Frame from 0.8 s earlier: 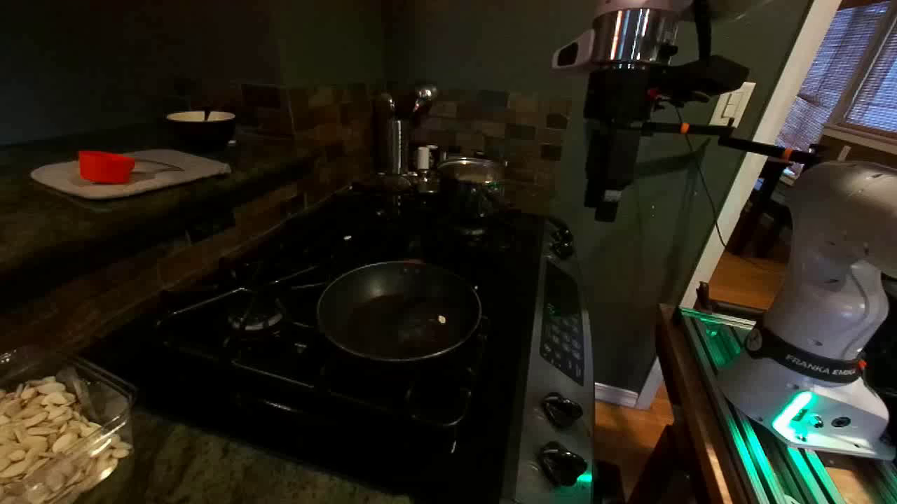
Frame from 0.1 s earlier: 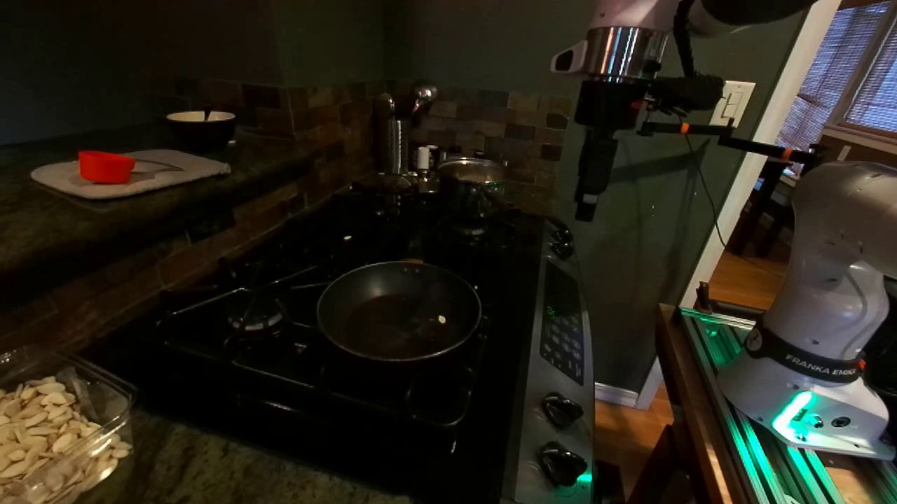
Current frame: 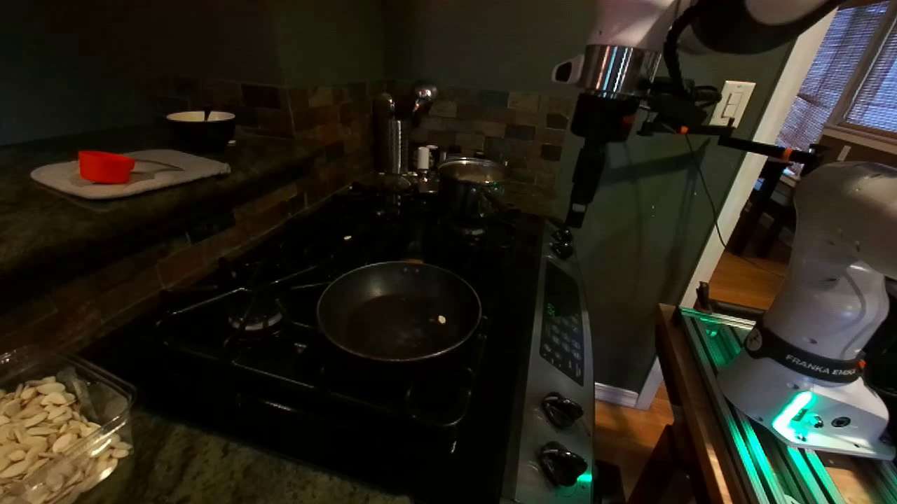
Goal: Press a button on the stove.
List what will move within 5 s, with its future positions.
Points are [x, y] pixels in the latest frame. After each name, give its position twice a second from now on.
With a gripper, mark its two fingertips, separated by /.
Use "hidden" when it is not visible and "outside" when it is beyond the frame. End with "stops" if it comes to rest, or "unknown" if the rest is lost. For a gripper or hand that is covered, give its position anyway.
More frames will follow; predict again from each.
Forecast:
gripper: [575, 208]/[573, 226] [592, 254]/[589, 263] [593, 275]/[593, 275] [593, 279]/[593, 279] [593, 301]/[593, 301] [583, 320]/[583, 320] [574, 325]/[574, 325] [574, 322]/[574, 323] [573, 323]/[573, 323] [572, 323]/[572, 324] [569, 314]/[569, 314]

